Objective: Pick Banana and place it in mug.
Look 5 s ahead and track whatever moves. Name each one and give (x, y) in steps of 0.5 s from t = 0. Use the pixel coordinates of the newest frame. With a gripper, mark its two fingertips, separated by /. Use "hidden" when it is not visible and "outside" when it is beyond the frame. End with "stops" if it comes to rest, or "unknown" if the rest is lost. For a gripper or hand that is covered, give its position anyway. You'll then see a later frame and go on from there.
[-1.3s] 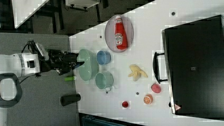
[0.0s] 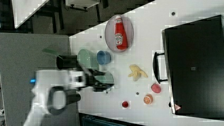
peeled yellow toy banana: (137, 72) (137, 72) (137, 72) (135, 73) (125, 73) (116, 73) (105, 76) (91, 81) (81, 86) (83, 86) (92, 83)
black robot gripper: (114, 85)/(106, 73) (127, 80)/(118, 71) (137, 77)/(127, 70) (140, 76)/(131, 69) (130, 76)/(122, 70) (120, 76)/(113, 71) (109, 79)/(102, 74) (94, 85)/(88, 79) (83, 89)/(78, 83) (86, 89)/(80, 83) (95, 86)/(90, 80)

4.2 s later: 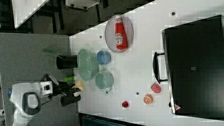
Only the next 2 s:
peeled yellow toy banana: (78, 87) (88, 85) (97, 82) (101, 81) (103, 81)
black robot gripper: (81, 90)/(76, 85) (90, 88)/(85, 82) (99, 85)/(94, 79) (95, 85)/(90, 77) (87, 85)/(81, 74)

